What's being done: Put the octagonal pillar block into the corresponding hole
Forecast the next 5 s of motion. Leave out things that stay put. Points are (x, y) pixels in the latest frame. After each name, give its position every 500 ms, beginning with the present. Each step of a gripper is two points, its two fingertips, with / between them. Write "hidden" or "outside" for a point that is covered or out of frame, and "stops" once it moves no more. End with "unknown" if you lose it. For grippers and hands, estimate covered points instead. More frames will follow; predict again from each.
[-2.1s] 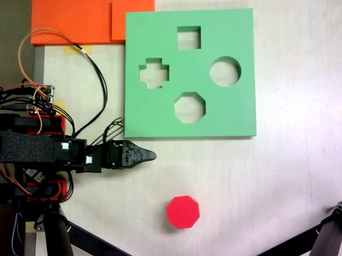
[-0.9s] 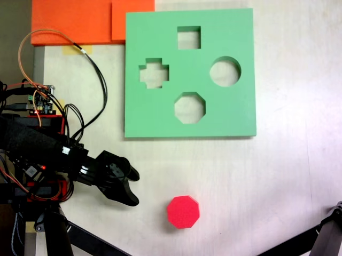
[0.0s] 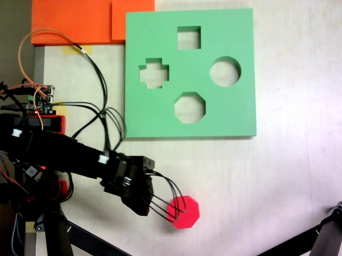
red octagonal pillar block: (183, 212) (183, 212) (183, 212) (183, 212) (184, 212) (185, 212) (186, 213) (188, 201) (194, 161) (190, 121) (183, 106)
black robot gripper: (149, 182)/(144, 214) (172, 193)/(168, 235) (179, 198)/(176, 245) (181, 198)/(179, 244) (182, 198)/(180, 242) (183, 199)/(183, 239) (185, 199)/(185, 231) (185, 186)/(185, 219) (187, 145)/(187, 178) (181, 105)/(181, 138) (175, 90)/(175, 123)

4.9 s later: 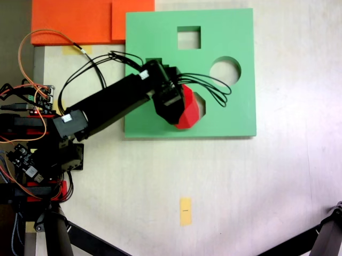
red octagonal pillar block: (182, 107) (185, 105) (188, 104) (189, 102) (189, 102) stops
black robot gripper: (175, 91)/(174, 123) (177, 89)/(177, 122) (180, 87)/(178, 119) (181, 85)/(179, 117) (181, 86)/(180, 118) (180, 87)/(181, 127) (186, 101)/(187, 120) (182, 126)/(182, 128) (166, 149)/(166, 150) (161, 152)/(161, 153) (156, 155)/(156, 155)

